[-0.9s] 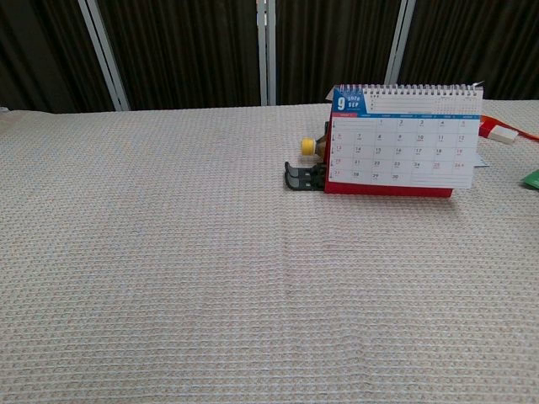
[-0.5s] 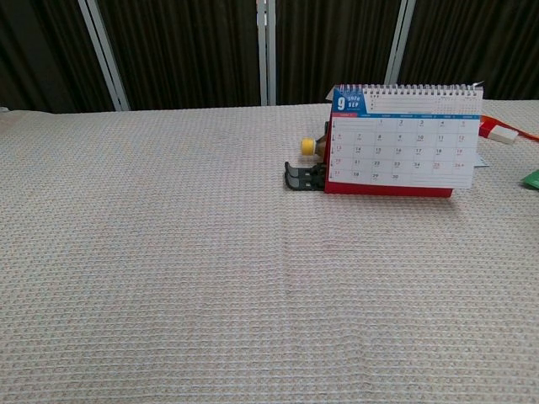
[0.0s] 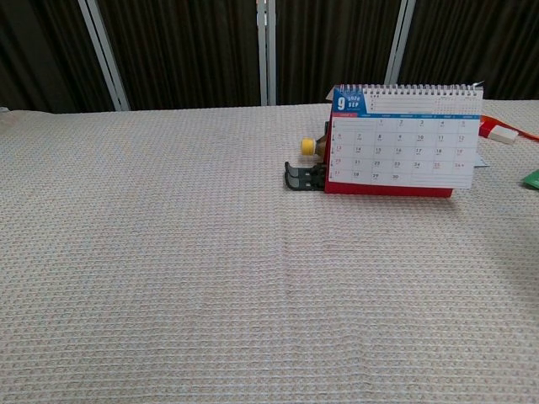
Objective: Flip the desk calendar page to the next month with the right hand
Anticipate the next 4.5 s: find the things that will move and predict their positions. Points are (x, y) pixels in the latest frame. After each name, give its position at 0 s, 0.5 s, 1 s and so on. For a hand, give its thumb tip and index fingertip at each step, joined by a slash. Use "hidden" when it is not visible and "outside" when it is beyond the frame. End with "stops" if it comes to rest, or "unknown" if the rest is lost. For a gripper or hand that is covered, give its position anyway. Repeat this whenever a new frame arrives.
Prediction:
spiral-bound desk calendar: (402, 140) (402, 140) (401, 140) (399, 139) (389, 136) (383, 131) (393, 107) (391, 104) (388, 129) (387, 136)
right robot hand: outside (473, 234)/(450, 157) (474, 242)/(455, 170) (466, 237)/(454, 169) (434, 228)/(427, 161) (410, 194)/(396, 129) (448, 52)/(438, 24) (436, 61)/(431, 8) (419, 104)/(411, 41) (450, 111)/(432, 32)

